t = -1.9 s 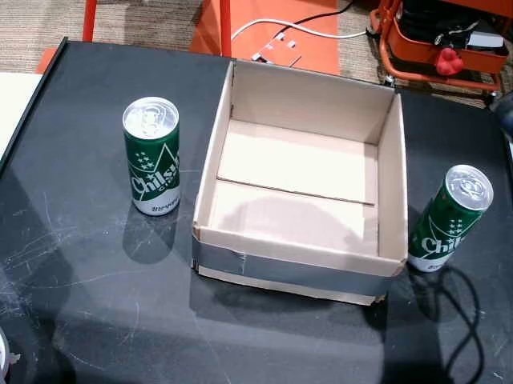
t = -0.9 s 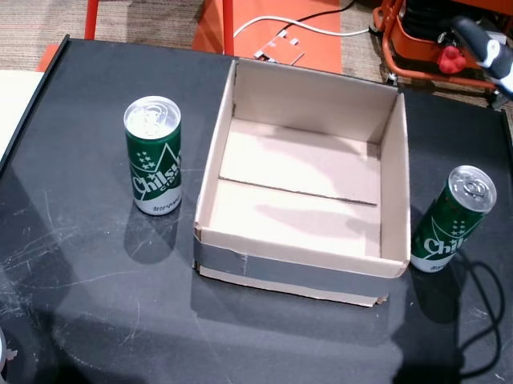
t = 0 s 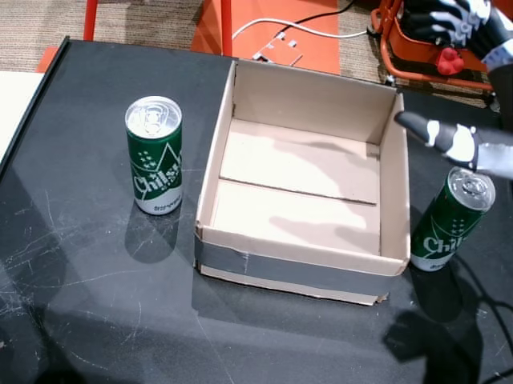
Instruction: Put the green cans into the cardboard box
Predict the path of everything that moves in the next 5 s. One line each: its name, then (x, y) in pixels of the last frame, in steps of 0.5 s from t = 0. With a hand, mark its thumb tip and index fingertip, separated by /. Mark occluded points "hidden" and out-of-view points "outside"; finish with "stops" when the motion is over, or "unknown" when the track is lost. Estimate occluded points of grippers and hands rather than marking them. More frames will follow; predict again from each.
right robot hand: (397, 117)/(415, 0) (390, 153)/(413, 22) (397, 162)/(423, 36) (417, 176)/(446, 59) (437, 190)/(469, 82) (451, 202)/(485, 102) (435, 196)/(466, 103) (426, 194)/(454, 112) (433, 187)/(459, 119) (443, 179)/(469, 124) (446, 175)/(473, 126)

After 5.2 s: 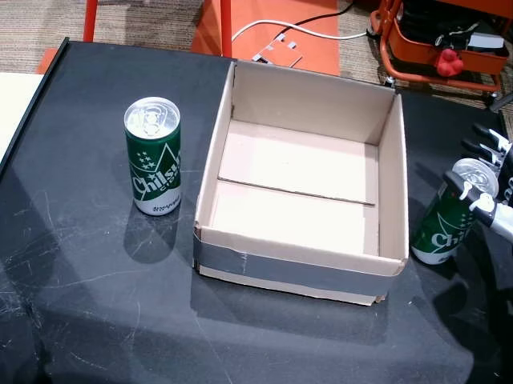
right robot hand: (446, 175)/(474, 126) (445, 174)/(474, 127) (445, 155)/(470, 89) (444, 135)/(467, 51) (442, 125)/(463, 30) (434, 155)/(459, 75) (430, 165)/(456, 91) (420, 189)/(446, 122) (412, 201)/(442, 138) (414, 206)/(443, 151) (418, 192)/(430, 178)

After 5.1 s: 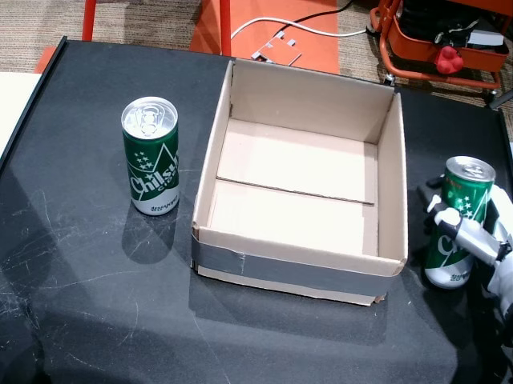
green soda can: (459, 222) (453, 216) (479, 137) (439, 65) (341, 30) (303, 43) (306, 88) (316, 132) (332, 168) (328, 186) (311, 158)
cardboard box: (301, 184) (301, 184) (301, 184) (301, 184) (301, 184) (301, 184) (301, 184) (302, 184) (310, 185) (317, 186) (317, 186)
right robot hand: (419, 188)/(427, 184) (416, 178)/(424, 180) (443, 96)/(452, 98) (405, 47)/(412, 37) (307, 51)/(309, 22) (269, 79)/(268, 36) (269, 122)/(266, 68) (277, 164)/(274, 104) (312, 199)/(301, 140) (335, 216)/(310, 154) (309, 154)/(283, 71)

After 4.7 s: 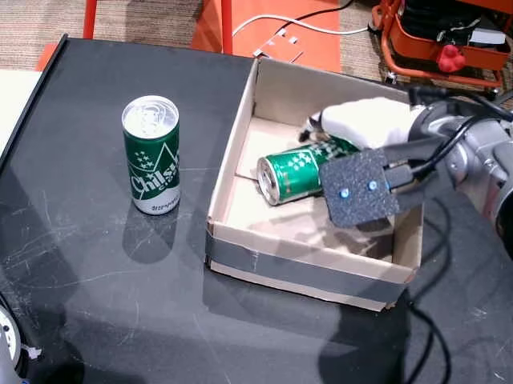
green soda can: (318, 170) (305, 150) stops
left robot hand: outside outside outside (206, 49)/(160, 0) (236, 57)/(200, 0) (250, 93)/(225, 5) (238, 119)/(218, 9) (223, 110)/(200, 3) (211, 90)/(179, 0) (209, 92)/(176, 0) (202, 89)/(166, 0)
right robot hand: (333, 200)/(302, 138) (293, 124)/(270, 26) (325, 22)/(337, 0) (384, 19)/(411, 0) (424, 14)/(460, 0) outside outside (493, 34)/(511, 0) (484, 21)/(511, 0) (484, 21)/(511, 0) outside

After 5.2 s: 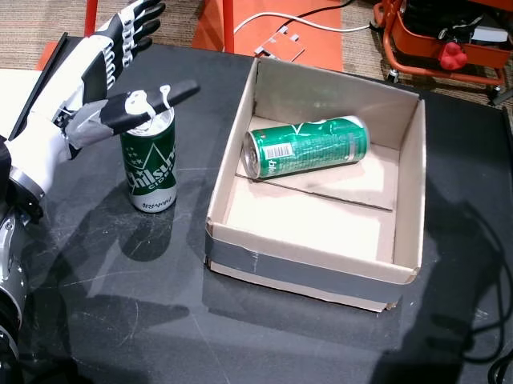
green soda can: (149, 154) (149, 154) (149, 154) (149, 154) (149, 154) (149, 154) (149, 154) (149, 154) (149, 154) (150, 154) (160, 155)
left robot hand: (197, 86)/(160, 0) (193, 79)/(156, 0) (200, 85)/(163, 3) (205, 88)/(168, 9) (208, 86)/(171, 16) (196, 85)/(160, 21) (172, 93)/(131, 41) (161, 89)/(121, 44) (166, 93)/(124, 46) (177, 100)/(132, 53) (200, 115)/(155, 66)

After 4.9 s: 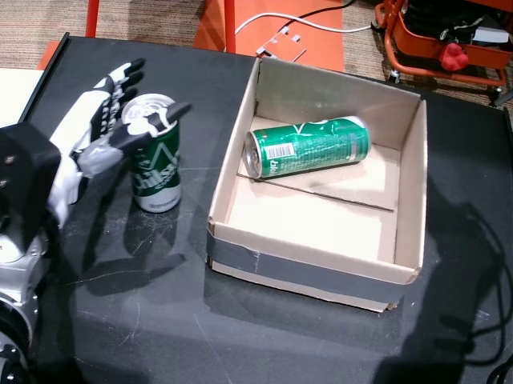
green soda can: (305, 147) (305, 147) (305, 147) (305, 147) (305, 147) (305, 147) (305, 147) (301, 140) stops
green soda can: (153, 154) (186, 159) (195, 160) (193, 159) (192, 158) (192, 158) (192, 158) (181, 147) (172, 139) (150, 132) (127, 126)
cardboard box: (317, 186) (317, 186) (317, 186) (317, 186) (317, 186) (317, 186) (317, 186) (306, 179) stops
left robot hand: (189, 106)/(143, 62) (245, 150)/(202, 83) (255, 145)/(212, 83) (247, 129)/(203, 77) (240, 124)/(199, 75) (232, 133)/(192, 79) (234, 140)/(193, 81) (218, 132)/(186, 98) (206, 123)/(183, 111) (186, 118)/(164, 101) (164, 116)/(140, 85)

